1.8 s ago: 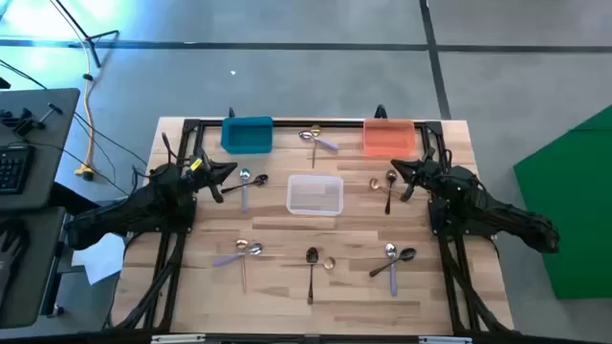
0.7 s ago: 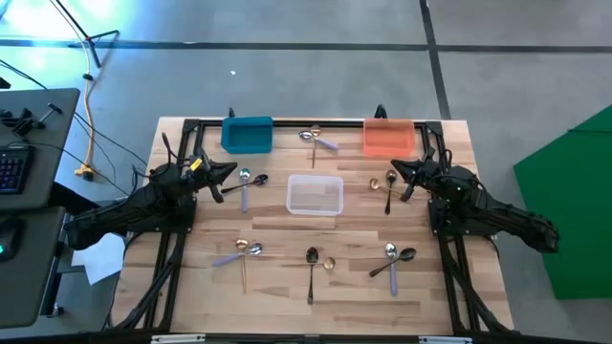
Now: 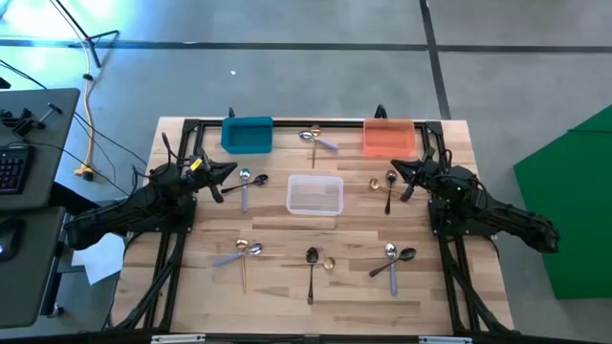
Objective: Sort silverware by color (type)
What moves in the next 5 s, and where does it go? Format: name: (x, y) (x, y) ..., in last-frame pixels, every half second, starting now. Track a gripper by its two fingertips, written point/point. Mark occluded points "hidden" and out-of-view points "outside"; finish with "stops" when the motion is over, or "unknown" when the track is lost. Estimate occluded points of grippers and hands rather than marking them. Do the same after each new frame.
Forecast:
gold spoon: (388, 189) (388, 189) (388, 189) (388, 189) (388, 189) (388, 189) (388, 189) (382, 185) (341, 179) (323, 184) (315, 191)
robot's right gripper: (392, 161)/(392, 161) (392, 161)/(392, 161) (393, 158)/(393, 158) (398, 154)/(398, 154) (378, 169)/(379, 168) (383, 184)/(386, 178) (382, 191)/(384, 185) (376, 185)/(376, 184) (334, 173)/(335, 173) (307, 184)/(307, 183) (308, 188)/(308, 188)

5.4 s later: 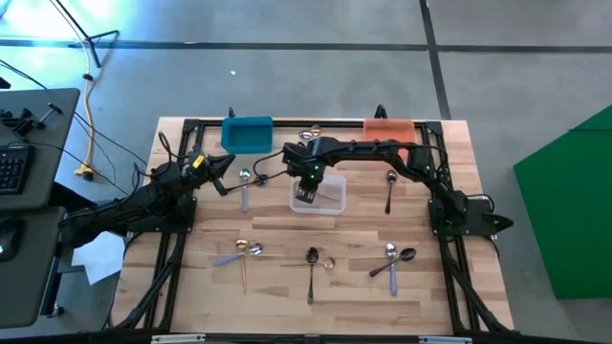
black spoon: (248, 183) (248, 183) (248, 183) (248, 183) (248, 183) (248, 182) (248, 163) (248, 133) (249, 129) (250, 135) (251, 137)
robot's left gripper: (235, 155)/(235, 155) (241, 163)/(241, 163) (249, 164)/(249, 164) (254, 174)/(254, 175) (252, 176)/(254, 182) (249, 183)/(250, 187) (252, 179)/(252, 179) (251, 131)/(251, 131) (251, 126)/(251, 126) (250, 133)/(250, 133) (252, 124)/(254, 128)
robot's right gripper: (307, 190)/(308, 186) (308, 174)/(308, 173) (324, 152)/(324, 152) (356, 147)/(356, 147) (360, 147)/(360, 147) stops

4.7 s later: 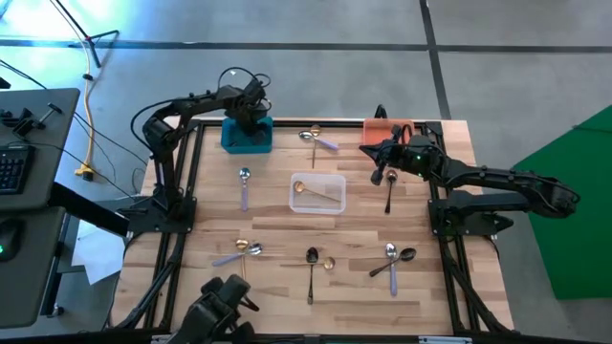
silver spoon with lavender handle: (240, 255) (240, 255) (240, 255) (240, 255) (240, 255) (240, 255) (244, 251) (263, 231) (288, 189) (308, 159) (317, 154)
robot's left gripper: (250, 132)/(251, 133) (258, 126)/(260, 129) (267, 171)/(267, 171) (259, 218)/(259, 218) (223, 253)/(227, 260) (221, 252)/(225, 263) (223, 262)/(223, 265) (239, 247)/(240, 249) (293, 196)/(293, 198) (311, 166)/(311, 168) (321, 164)/(321, 166)
robot's right gripper: (360, 147)/(360, 147) (355, 156)/(355, 156) (353, 152)/(353, 152) (353, 153)/(353, 153) (353, 153)/(353, 153) (353, 153)/(353, 153) (353, 153)/(353, 153) (353, 153)/(353, 153) (354, 150)/(354, 149) (339, 153)/(339, 151) (317, 159)/(319, 148)

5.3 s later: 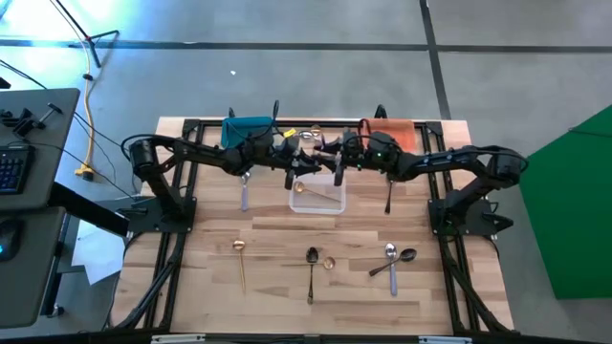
silver spoon with lavender handle: (319, 155) (345, 149) (375, 140) (390, 130) (387, 133) (386, 138) stops
robot's left gripper: (322, 165)/(321, 167) (322, 161)/(321, 170) (319, 159)/(319, 168) (318, 160)/(318, 169) (318, 160)/(318, 169) (318, 160)/(318, 170) (318, 162)/(318, 168) (322, 185)/(321, 188) (325, 211)/(325, 213) (323, 235)/(323, 236) (324, 241)/(323, 242)
robot's right gripper: (312, 155)/(313, 148) (317, 150)/(317, 149) (367, 134)/(368, 133) (390, 132)/(391, 131) (391, 136)/(392, 134) (394, 132)/(396, 128) (369, 134)/(369, 134) (365, 185)/(365, 185) (364, 227)/(366, 223) (379, 262)/(380, 251) (386, 272)/(385, 264)

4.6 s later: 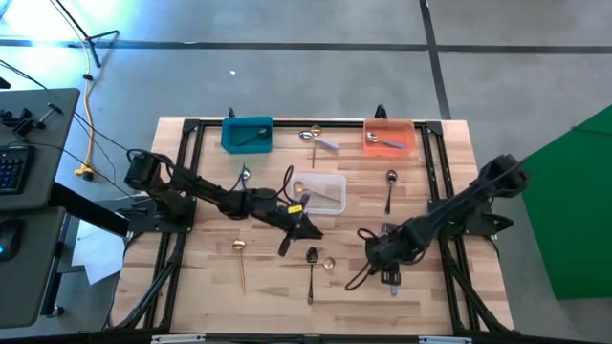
black spoon: (396, 261) (395, 262) (395, 263) (371, 245) (335, 202) (331, 169) (334, 152) (332, 155) (330, 160) (329, 154) (320, 142)
robot's left gripper: (323, 238)/(323, 239) (324, 238)/(324, 240) (325, 234)/(325, 235) (321, 215)/(321, 217) (298, 188)/(298, 190) (304, 169)/(304, 177) (321, 155)/(320, 167) (328, 151)/(326, 164) (334, 163)/(332, 172) (335, 162)/(335, 162) (328, 146)/(328, 147)
robot's right gripper: (382, 267)/(382, 256) (386, 270)/(385, 264) (385, 267)/(385, 267) (364, 250)/(364, 249) (328, 200)/(328, 200) (328, 162)/(328, 162) (333, 144)/(333, 143) (331, 153)/(331, 152) (329, 155)/(329, 155) (329, 154)/(329, 154) (332, 137)/(336, 130)

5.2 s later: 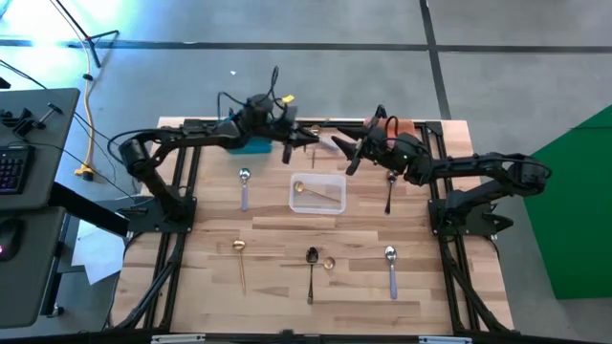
black spoon: (314, 136) (267, 117) (254, 114) (248, 127) (246, 134) stops
silver spoon with lavender handle: (318, 140) (318, 140) (318, 140) (318, 140) (318, 140) (318, 140) (318, 140) (318, 140) (318, 137) (330, 125) (367, 123)
robot's left gripper: (318, 138)/(318, 138) (268, 119)/(268, 119) (258, 117)/(258, 117) (249, 131)/(249, 131) (244, 139)/(244, 139) (246, 131)/(248, 134) (260, 118)/(260, 118) (263, 127)/(263, 128) stops
robot's right gripper: (333, 136)/(337, 128) (336, 132)/(336, 132) (336, 133)/(336, 133) (336, 133)/(336, 133) (336, 133)/(336, 133) (335, 138)/(338, 133) (330, 138)/(336, 130) (327, 149)/(331, 141) (329, 147)/(330, 146) (340, 132)/(341, 129) (387, 134)/(388, 132)

